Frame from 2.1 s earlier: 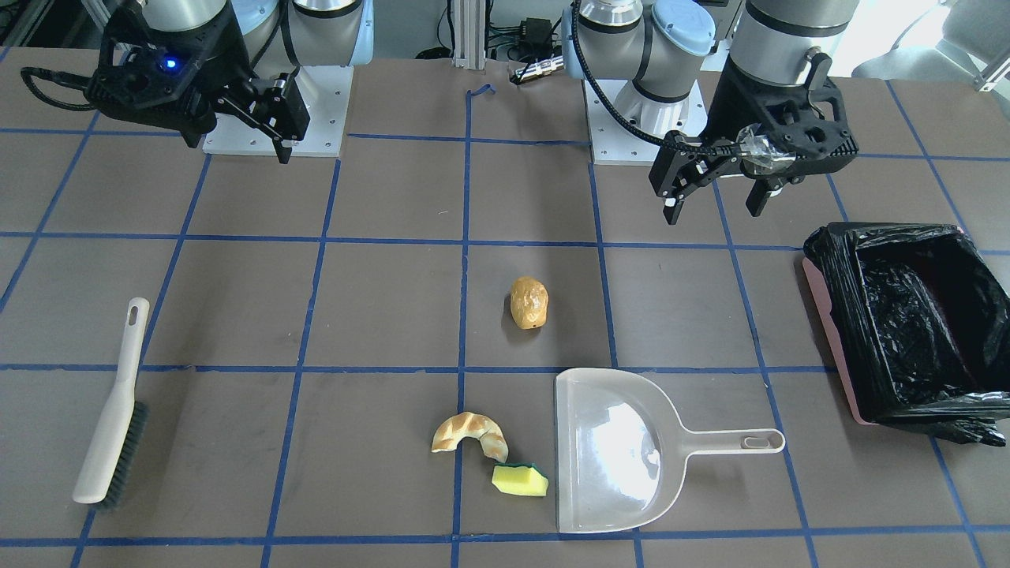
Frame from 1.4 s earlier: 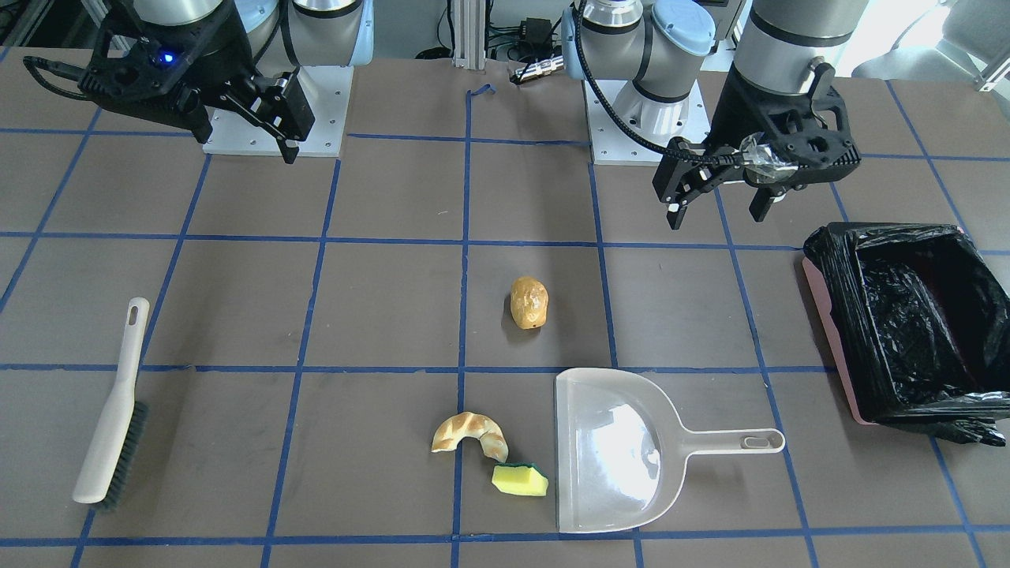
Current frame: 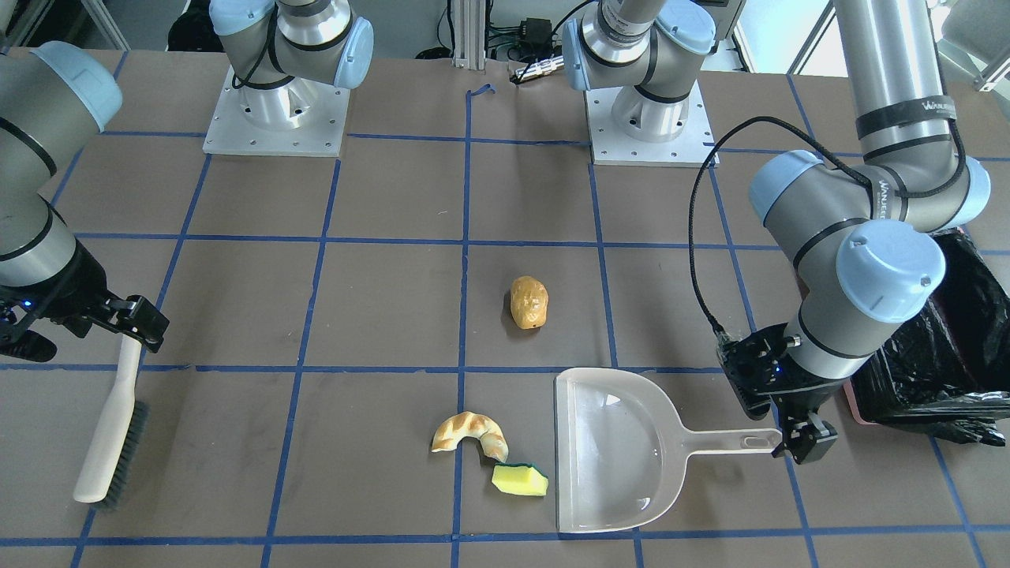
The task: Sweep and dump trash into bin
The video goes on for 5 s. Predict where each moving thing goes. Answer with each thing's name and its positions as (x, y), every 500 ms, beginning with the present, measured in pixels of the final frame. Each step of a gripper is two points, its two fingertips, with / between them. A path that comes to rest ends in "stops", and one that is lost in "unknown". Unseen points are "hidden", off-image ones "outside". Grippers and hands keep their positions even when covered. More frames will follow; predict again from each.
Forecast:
white hand brush: (114, 410) (114, 410) (114, 410) (114, 410) (117, 410) (165, 412) (212, 414) (268, 418) (346, 427) (425, 436) (479, 434)
croissant: (470, 434) (470, 434) (470, 434) (470, 434) (470, 434) (470, 434) (470, 434) (471, 434) (474, 434) (477, 434) (516, 444)
yellow-green sponge: (519, 480) (519, 480) (519, 480) (519, 480) (519, 480) (519, 480) (519, 480) (519, 480) (519, 480) (519, 480) (541, 484)
robot's left gripper: (775, 452)/(742, 391) (771, 493)/(750, 429) (762, 498)/(744, 434) (761, 495)/(740, 431) (753, 484)/(735, 425) (743, 465)/(736, 442) stops
robot's right gripper: (154, 347)/(87, 333) (156, 359)/(93, 348) (164, 354)/(109, 346) (156, 348)/(114, 342) (150, 347)/(122, 344) (138, 348)/(121, 347) (176, 353)/(158, 352) (308, 341)/(291, 339) (388, 345)/(371, 344) (450, 356)/(433, 355) (495, 360)/(479, 359)

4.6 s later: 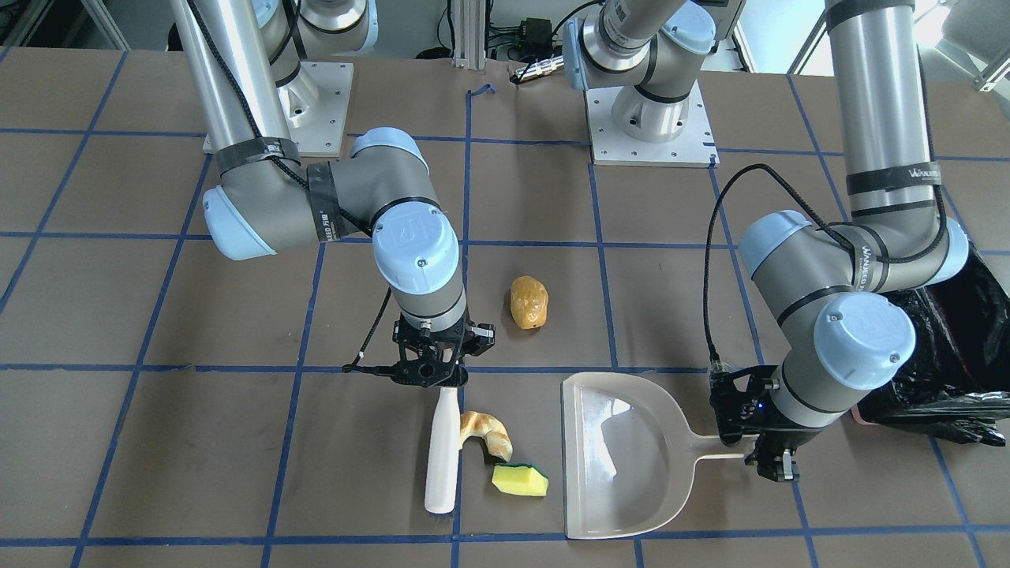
white hand brush: (443, 439) (490, 433) (536, 427) (568, 419) (545, 397) (495, 343) (456, 275) (473, 246) (504, 261) (531, 266) (557, 264)
white dustpan: (644, 454) (644, 454) (644, 454) (644, 454) (646, 452) (644, 428) (640, 379) (635, 337) (628, 322) stops
brown potato: (529, 303) (529, 303) (529, 303) (529, 303) (529, 303) (529, 303) (529, 303) (531, 304) (538, 307) (557, 304) (583, 298)
croissant: (478, 434) (528, 447) (578, 460) (619, 470) (621, 469) (620, 445) (617, 397) (615, 354) (607, 338) (612, 333) (625, 335)
yellow-green sponge: (519, 480) (548, 486) (577, 492) (600, 496) (599, 492) (596, 466) (593, 415) (592, 371) (586, 354) (589, 342) (599, 335)
robot's left gripper: (748, 463)/(743, 440) (748, 463)/(743, 440) (750, 463)/(744, 440) (751, 463)/(746, 440) (753, 461)/(747, 438) (754, 442)/(748, 419) (743, 385)/(739, 365) (735, 337)/(731, 319) (723, 319)/(719, 302) stops
robot's right gripper: (459, 356)/(442, 355) (511, 363)/(495, 361) (557, 361)/(540, 360) (592, 346)/(576, 345) (586, 324)/(570, 322) (524, 271)/(507, 268) (474, 204)/(459, 200) (497, 188)/(482, 186) (516, 201)/(502, 199) (559, 220)/(545, 218) (594, 216)/(580, 213)

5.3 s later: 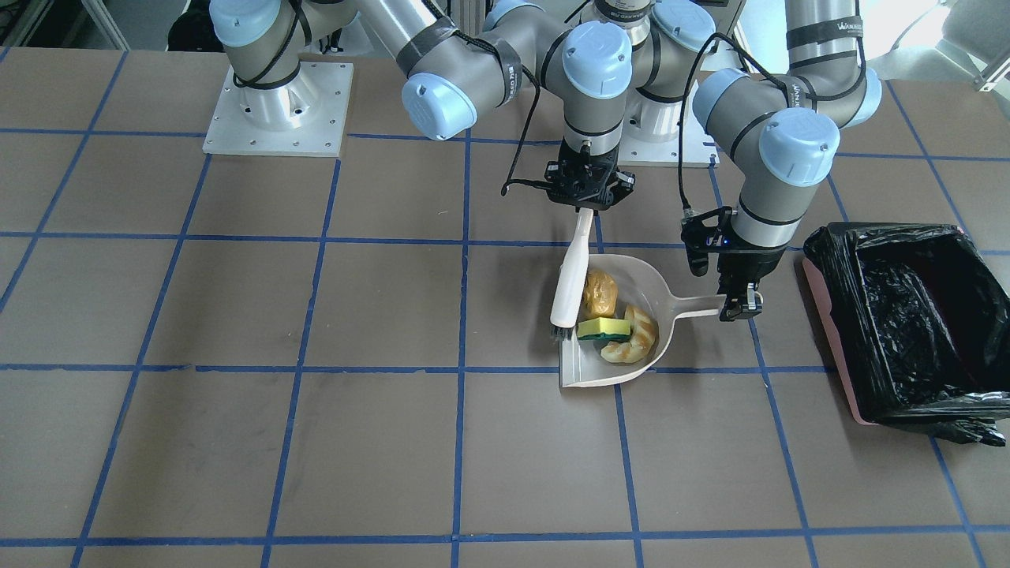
white hand brush: (573, 263) (535, 274) (496, 284) (439, 301) (305, 344) (170, 387) (91, 415) (95, 415) (106, 410) stops
white dustpan: (627, 319) (674, 317) (721, 315) (776, 309) (863, 284) (949, 259) (1001, 240) (995, 263) (957, 368) (825, 421) (738, 448)
brown potato: (600, 293) (646, 288) (692, 283) (745, 276) (822, 262) (900, 247) (918, 262) (866, 306) (866, 306) hidden hidden
croissant: (633, 336) (682, 335) (732, 334) (772, 333) hidden hidden hidden (938, 376) (936, 374) hidden hidden
yellow-green sponge: (604, 330) (653, 328) (702, 325) (742, 323) hidden hidden hidden (908, 338) (896, 334) hidden hidden
robot's left gripper: (722, 320)/(718, 303) (723, 324)/(719, 307) (758, 328)/(751, 310) (903, 296)/(888, 278) outside outside outside outside outside (993, 397)/(970, 376) (820, 447)/(808, 425)
robot's right gripper: (593, 211)/(579, 209) (578, 209)/(563, 207) (546, 208)/(530, 206) (470, 234)/(454, 231) (324, 268)/(306, 265) (166, 308)/(148, 306) (113, 349)/(94, 349) (126, 349)/(108, 349) (135, 343)/(118, 343) (138, 339)/(119, 339) (138, 342)/(96, 342)

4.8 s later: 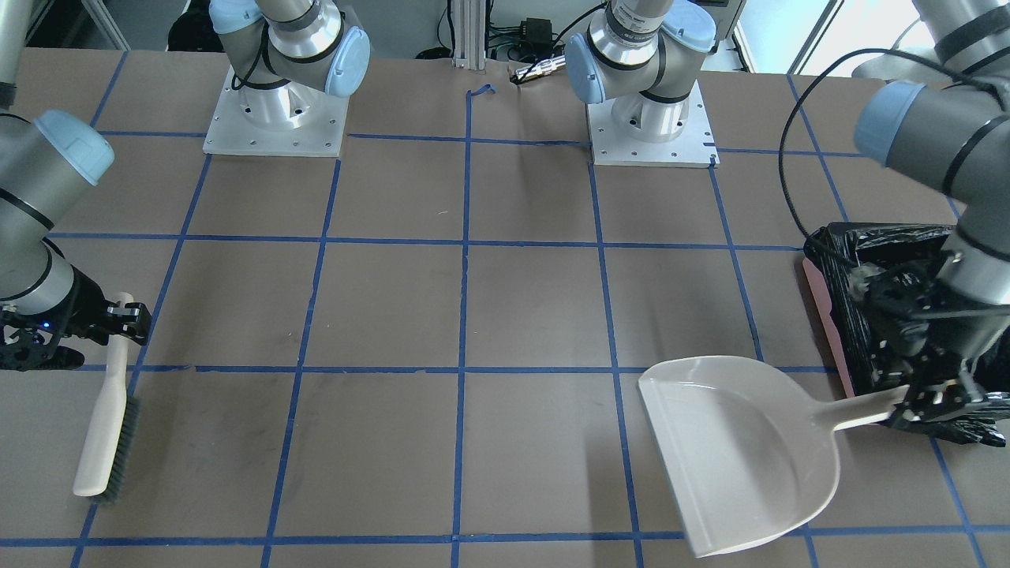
white dustpan: (756, 448) (720, 448) (683, 448) (661, 450) (653, 455) stops
robot's left gripper: (891, 427)/(874, 405) (791, 454)/(784, 431) (777, 456)/(771, 434) (770, 459)/(764, 436) (761, 462)/(755, 439) (761, 472)/(749, 428) (765, 460)/(746, 398) (776, 366)/(733, 307) (768, 279)/(698, 241) (726, 248)/(649, 234) (718, 235)/(643, 234)
robot's right gripper: (140, 339)/(112, 340) (127, 347)/(75, 347) (122, 340)/(58, 337) (208, 300)/(132, 292) (243, 188)/(161, 178) (269, 170)/(185, 163) (265, 194)/(178, 187) stops

